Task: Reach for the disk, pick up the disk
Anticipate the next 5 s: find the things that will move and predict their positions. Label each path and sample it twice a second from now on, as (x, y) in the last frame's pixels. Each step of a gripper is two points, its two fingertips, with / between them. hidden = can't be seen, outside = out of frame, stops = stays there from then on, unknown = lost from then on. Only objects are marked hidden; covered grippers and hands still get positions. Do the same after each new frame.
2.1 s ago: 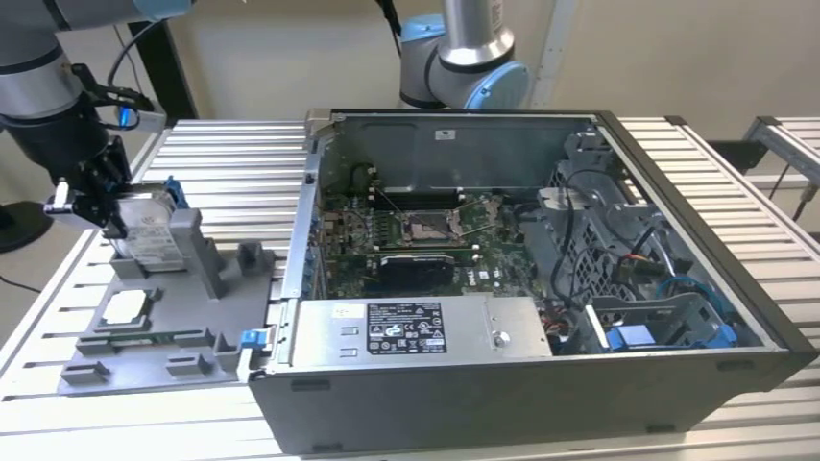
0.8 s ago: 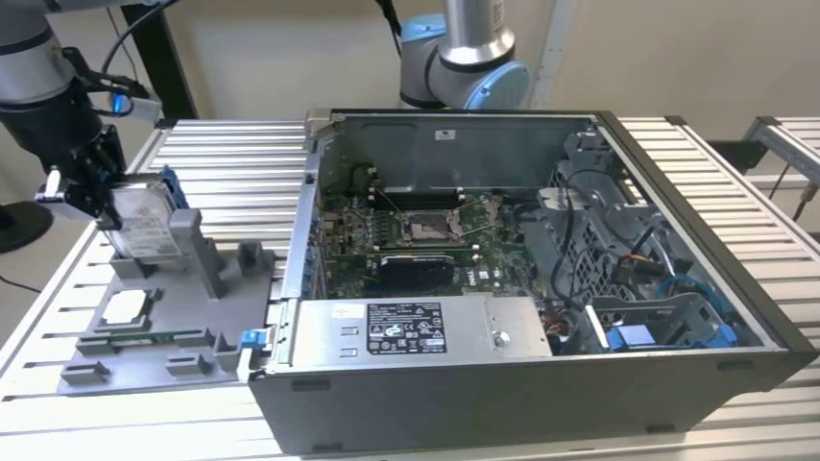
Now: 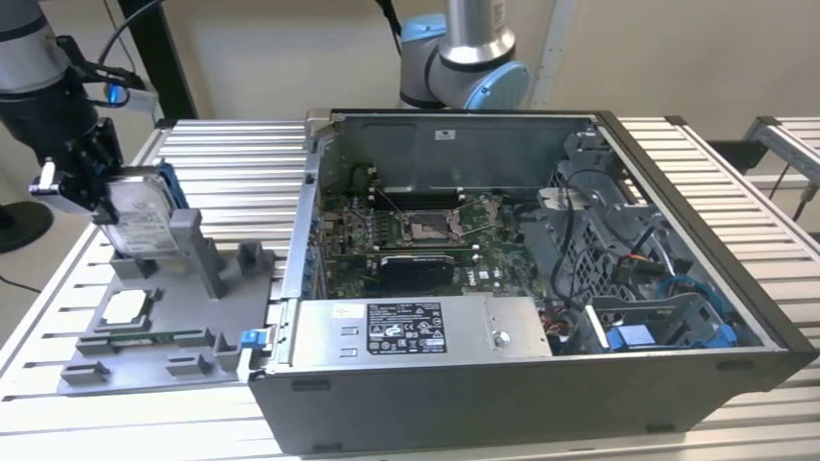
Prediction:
hard disk in blue caddy: (147, 211) (146, 209) (144, 206) (143, 204) (141, 202) (139, 198) (136, 194) (134, 190) (132, 185) (130, 182) (128, 177)
gripper: (111, 213)/(111, 213) (108, 209)/(108, 209) (107, 207)/(107, 207) (106, 205)/(106, 205) (105, 203)/(105, 203) (102, 200)/(102, 200) (100, 196)/(100, 196) (97, 191)/(97, 191) (95, 187)/(95, 187) (92, 182)/(92, 182) (89, 177)/(89, 177)

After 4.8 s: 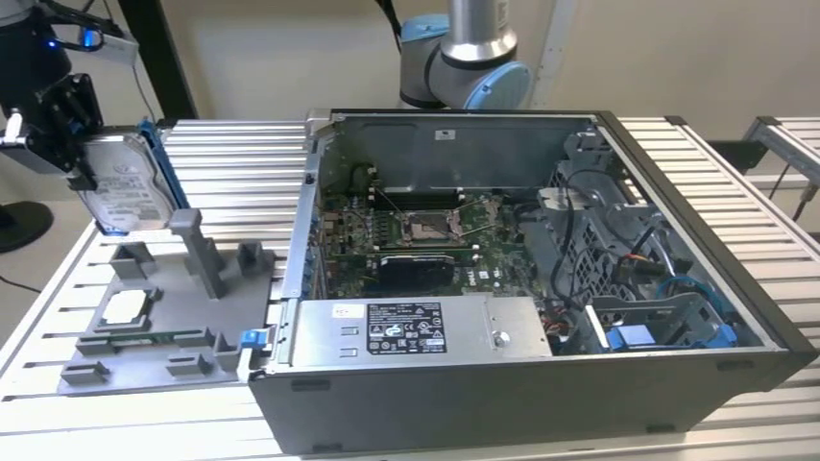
hard disk in blue caddy: (129, 179) (126, 174) (122, 168) (118, 159) (113, 150) (109, 141) (104, 132) (100, 123) (95, 114) (91, 104) (87, 96)
gripper: (90, 179)/(90, 179) (87, 174)/(87, 174) (84, 169)/(84, 169) (80, 161)/(80, 161) (74, 152)/(74, 152) (67, 140)/(67, 140) (61, 129)/(61, 129) (55, 120)/(55, 120) (51, 112)/(51, 112) (45, 103)/(45, 103) (40, 94)/(40, 94)

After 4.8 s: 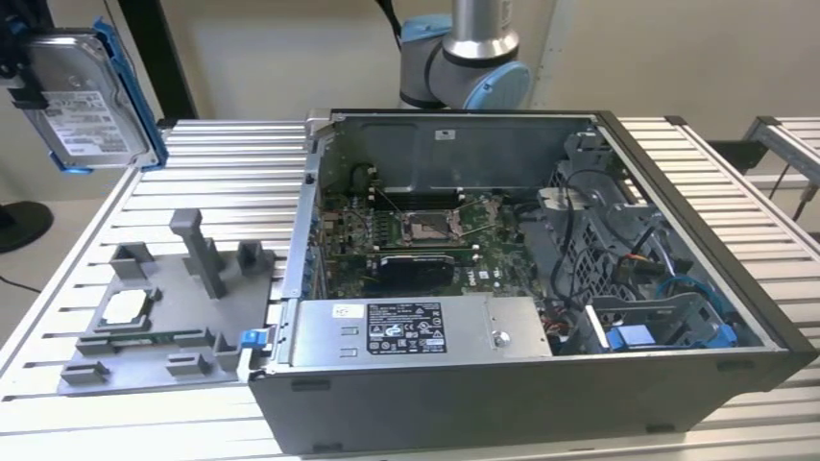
hard disk in blue caddy: (88, 99) (85, 91) (82, 84) (78, 76) (77, 72) (76, 70) (76, 69) (77, 69) stops
gripper: (42, 98)/(42, 98) (37, 89)/(37, 89) (32, 81)/(32, 81) (28, 74)/(28, 74) (26, 70)/(26, 70) (25, 69)/(25, 69) (25, 68)/(25, 68) (27, 68)/(27, 68) (28, 68)/(28, 68) (31, 68)/(31, 68) (36, 68)/(36, 68)

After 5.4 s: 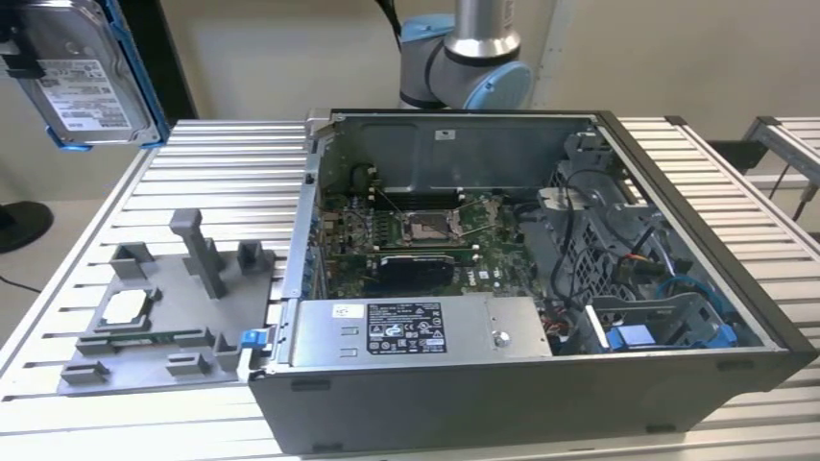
hard disk in blue caddy: (87, 69) (89, 69) (89, 68) (87, 64) (85, 60) (88, 60) (94, 60) (99, 60) (105, 60) (113, 60) (120, 60)
gripper: (40, 68)/(40, 68) (43, 68)/(43, 68) (43, 68)/(43, 68) (39, 60)/(39, 60) (38, 58)/(38, 58) (41, 58)/(41, 58) (47, 58)/(47, 58) (54, 58)/(54, 58) (61, 58)/(61, 58) (69, 58)/(69, 58) (77, 58)/(77, 58)

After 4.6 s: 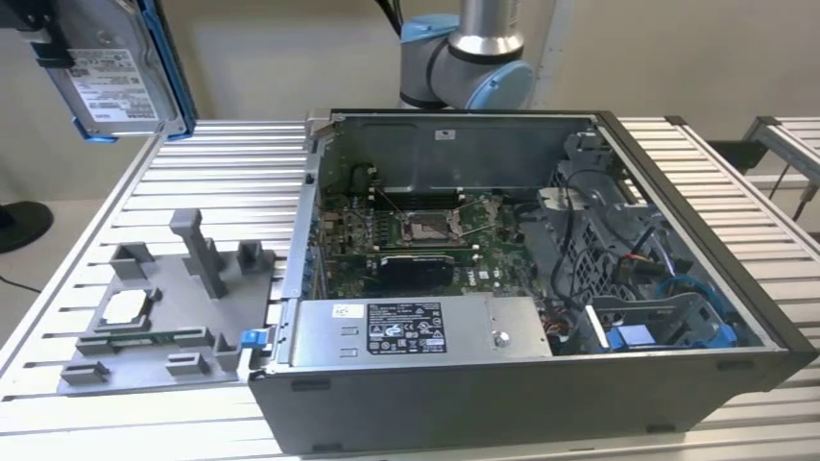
hard disk in blue caddy: (114, 60) (122, 60) (130, 60) (137, 60) (147, 60) (158, 60) (167, 60) (179, 60) (192, 60) (205, 60) (218, 60)
gripper: (71, 58)/(71, 58) (79, 58)/(79, 58) (88, 58)/(88, 58) (98, 58)/(98, 58) (109, 58)/(109, 58) (120, 58)/(120, 58) (132, 58)/(132, 58) (144, 58)/(144, 58) (158, 58)/(158, 58) (172, 58)/(172, 58) (186, 58)/(186, 58)

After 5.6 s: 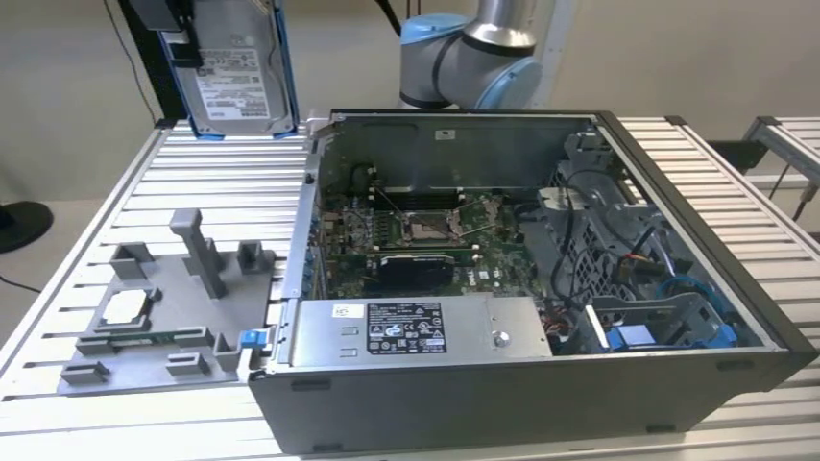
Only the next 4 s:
hard disk in blue caddy: (232, 60) (245, 60) (257, 60) (269, 60) (282, 60) (294, 60) (306, 60) (318, 60) (325, 60)
gripper: (201, 58)/(201, 58) (214, 57)/(214, 57) (227, 57)/(227, 57) (240, 57)/(240, 57) (253, 57)/(253, 57) (267, 57)/(267, 57) (281, 57)/(281, 57) (296, 57)/(296, 57) (309, 57)/(309, 57)

